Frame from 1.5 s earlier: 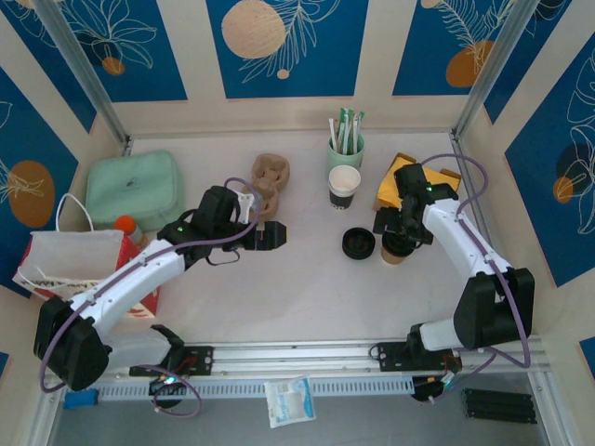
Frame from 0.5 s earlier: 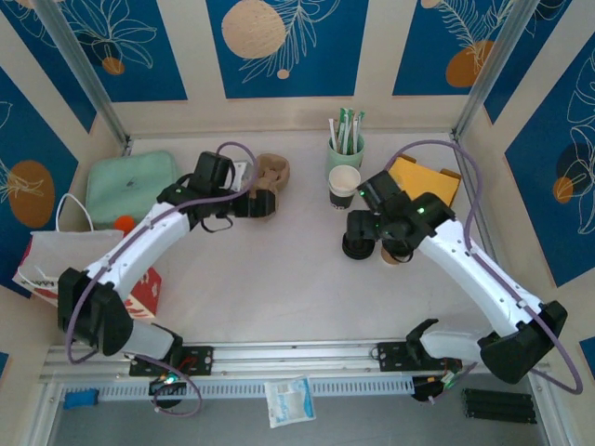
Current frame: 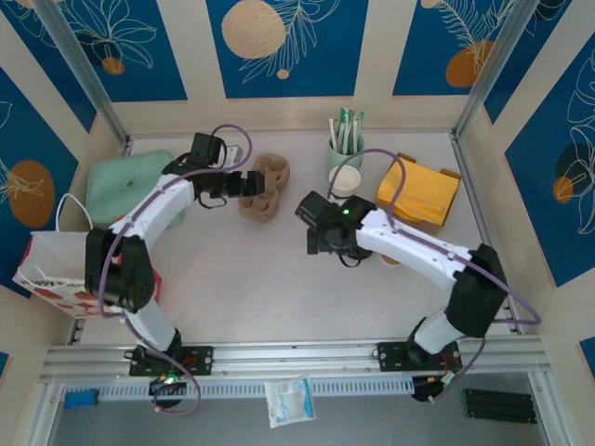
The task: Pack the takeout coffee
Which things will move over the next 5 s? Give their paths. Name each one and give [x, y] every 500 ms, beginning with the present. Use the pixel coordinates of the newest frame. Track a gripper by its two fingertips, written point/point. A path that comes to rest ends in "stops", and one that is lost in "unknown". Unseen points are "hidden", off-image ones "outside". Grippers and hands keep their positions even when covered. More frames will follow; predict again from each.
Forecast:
brown pulp cup carrier: [265, 187] [268, 187] [271, 187] [273, 187] [273, 189] [273, 190] [272, 190] [271, 204] [272, 216] stops
brown pulp cup carrier: [265, 189] [268, 188] [271, 188] [273, 188] [273, 190] [273, 190] [272, 191] [271, 205] [272, 217] stops
robot's left gripper: [233, 190]/[261, 187] [241, 193]/[267, 190] [257, 213]/[282, 213] [249, 221]/[275, 221] [263, 186]/[290, 188] [274, 190]/[301, 193] [277, 199]/[304, 204] [275, 220]/[301, 227] [279, 232]/[307, 234] [246, 211]/[274, 207] [251, 221]/[277, 215]
robot's right gripper: [323, 243]/[359, 242] [304, 254]/[338, 254] [307, 239]/[338, 245] [301, 227]/[328, 236] [295, 229]/[323, 237] [299, 232]/[327, 240] [311, 231]/[339, 241] [315, 236]/[343, 246] [316, 237]/[343, 247] [315, 238]/[342, 248] [311, 241]/[338, 252]

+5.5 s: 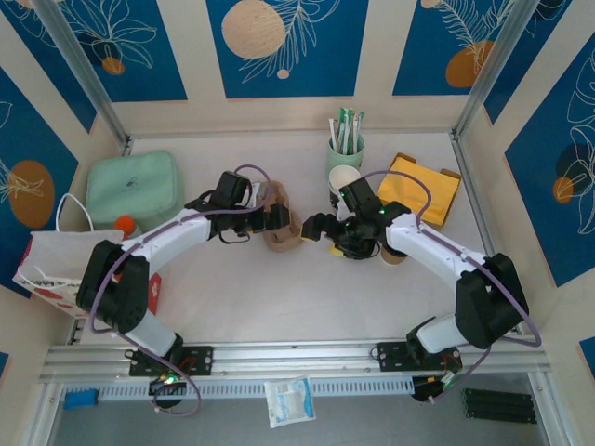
brown pulp cup carrier: [277, 216] [277, 216] [277, 216] [276, 215] [274, 214] [273, 211] [273, 208] stops
robot's left gripper: [262, 227]/[288, 221] [248, 222]/[276, 217] [244, 222]/[273, 218] [244, 222]/[272, 218] [244, 222]/[272, 218] [244, 222]/[272, 218] [237, 214]/[264, 204] [242, 208]/[263, 194] [245, 203]/[258, 192] [247, 203]/[256, 195] [250, 197]/[254, 193]
robot's right gripper: [306, 237]/[330, 249] [305, 230]/[315, 235] [300, 226]/[306, 230] [298, 227]/[303, 230] [298, 228]/[299, 229] [296, 223]/[296, 224] [293, 213]/[294, 213] [294, 208]/[294, 208] [296, 214]/[296, 214] stops

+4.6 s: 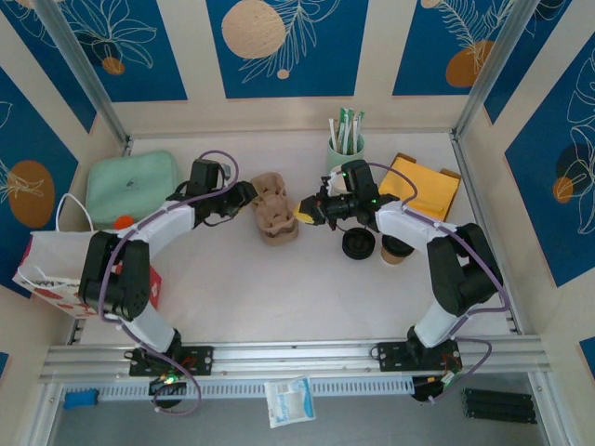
brown pulp cup carrier: [274, 206] [274, 204] [274, 201] [273, 198] [273, 196] [275, 197] [277, 198] [277, 199] [278, 200] [286, 200] [299, 199]
robot's left gripper: [247, 202]/[255, 194] [251, 196]/[253, 193] [253, 193]/[253, 192] [253, 179]/[254, 179] [249, 174]/[250, 174] [254, 179]/[254, 179] [258, 182]/[258, 182] [260, 183]/[260, 183] [260, 182]/[260, 182] [257, 184]/[264, 178] [242, 184]/[265, 172]
robot's right gripper: [296, 213]/[296, 213] [296, 213]/[296, 214] [297, 215]/[297, 215] [302, 210]/[308, 219] [293, 194]/[309, 202] [277, 205]/[295, 207] [276, 202]/[293, 203] [273, 203]/[289, 204] [273, 203]/[287, 203] [275, 203]/[284, 203] [296, 201]/[305, 202]

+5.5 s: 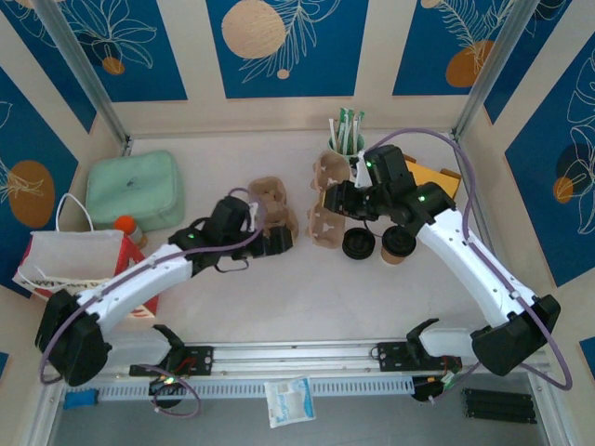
brown pulp cup carrier: [329, 199] [332, 207] [335, 209] [337, 210] [327, 216] [326, 216] [329, 218] [331, 217] [334, 216] [337, 214] [345, 213]
brown pulp cup carrier: [273, 211] [273, 211] [274, 196] [274, 180] stops
red and white paper bag: [90, 274] [90, 274] [90, 274] [90, 274] [90, 274] [90, 274] [90, 274] [111, 266] [134, 258] [161, 250] [209, 242]
robot's left gripper: [263, 246]/[290, 241] [280, 251]/[308, 247] [279, 216]/[307, 213] [255, 185]/[286, 186] [141, 192]/[183, 185] [74, 201]/[119, 180] [71, 218]/[105, 192] [93, 207]/[104, 199] [115, 197]/[115, 196] [157, 182]/[158, 181] [234, 180]/[234, 179]
robot's right gripper: [326, 201]/[335, 204] [330, 209]/[338, 211] [335, 209]/[342, 212] [336, 210]/[343, 213] [327, 216]/[334, 218] [326, 218]/[333, 220] [329, 219]/[336, 221] [331, 219]/[338, 221] [333, 217]/[340, 219] [336, 216]/[343, 218] [343, 215]/[350, 218]

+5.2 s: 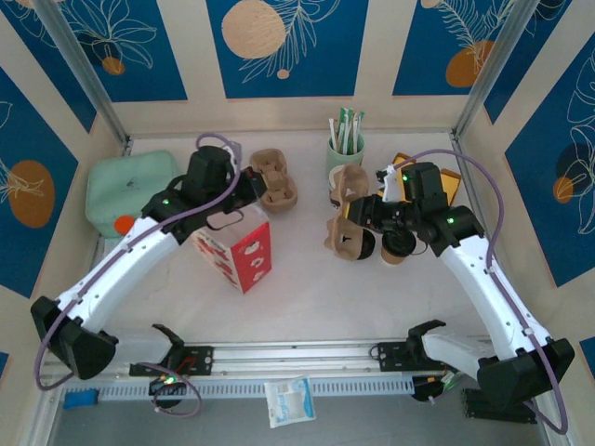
brown pulp cup carrier: [349, 213] [360, 206] [363, 201] [345, 192] [322, 182] [295, 176] [248, 188] [245, 200] [246, 209] [248, 211] [249, 214]
red and white paper bag: [229, 239] [257, 243] stops
robot's left gripper: [264, 183]/[265, 183] [310, 201]/[310, 200] [298, 191]/[329, 186] [271, 192]/[305, 189] [228, 188]/[264, 188] [174, 208]/[210, 198] [197, 208]/[207, 205] [199, 221]/[200, 221] stops
robot's right gripper: [348, 213]/[355, 215] [360, 205]/[367, 209] [362, 202]/[369, 205] [361, 200]/[368, 203] [350, 184]/[358, 186] [292, 179]/[300, 179] [248, 191]/[257, 189] [241, 203]/[251, 199] [245, 213]/[255, 209] stops

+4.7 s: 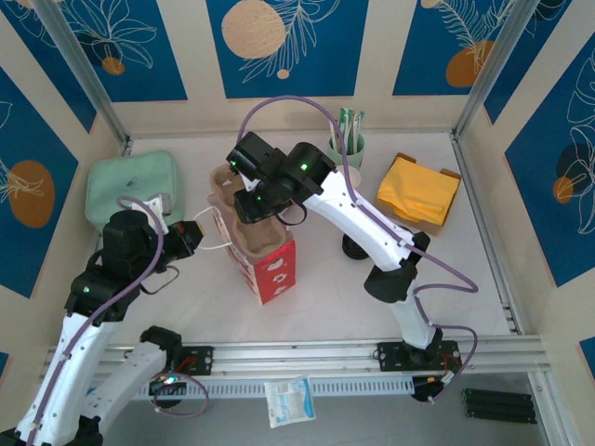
brown pulp cup carrier: [248, 212] [250, 216] [251, 220] [254, 226] [257, 232] [259, 236] [261, 241] [263, 247] stops
robot's right gripper: [246, 213]/[256, 209] [246, 212]/[255, 208] [249, 222]/[258, 217] [255, 230]/[263, 225] [259, 238]/[267, 233] [258, 245]/[267, 240] [264, 253]/[272, 248] [266, 264]/[276, 259] [254, 258]/[273, 250] [244, 242]/[264, 234] [242, 231]/[263, 222]

